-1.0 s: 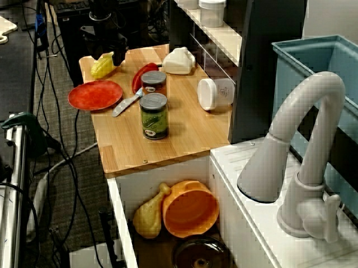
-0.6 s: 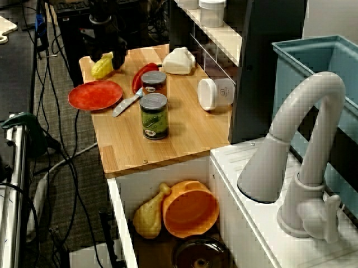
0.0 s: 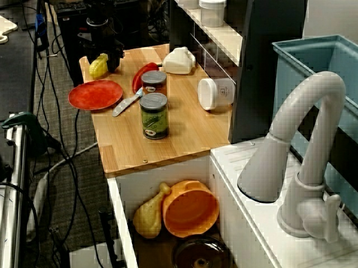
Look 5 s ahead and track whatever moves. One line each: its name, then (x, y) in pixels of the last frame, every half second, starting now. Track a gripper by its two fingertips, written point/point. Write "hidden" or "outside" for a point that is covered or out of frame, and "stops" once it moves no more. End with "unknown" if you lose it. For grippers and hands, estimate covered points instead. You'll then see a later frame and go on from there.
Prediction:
yellow toy corn cob: (100, 65) (101, 57) (100, 36) (90, 30) (78, 51) (67, 77) (67, 97) (85, 107) (102, 117) (116, 125) (117, 127)
green-labelled can: (154, 116) (154, 116) (154, 116) (154, 116) (154, 116) (154, 116) (156, 116) (160, 116) (164, 117) (167, 117) (167, 117)
black robot gripper: (92, 65)/(112, 71) (94, 56)/(113, 63) (97, 36)/(116, 43) (93, 30)/(104, 38) (81, 51)/(90, 60) (68, 76)/(77, 87) (67, 94)/(78, 106) (84, 99)/(98, 112) (101, 104)/(119, 118) (113, 105)/(134, 119) (109, 91)/(129, 104)

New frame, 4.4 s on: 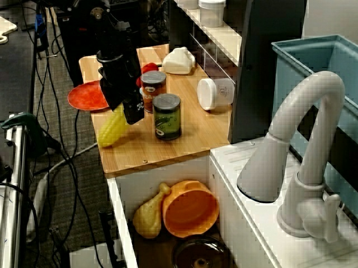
black robot gripper: (114, 108)/(135, 122) (110, 94)/(130, 107) (105, 80)/(126, 91) (100, 66)/(121, 76) (96, 63)/(113, 73) (99, 79)/(114, 90) (102, 80)/(116, 93) (103, 81)/(114, 94) (104, 89)/(113, 100) (103, 91)/(111, 102) (98, 93)/(104, 101)

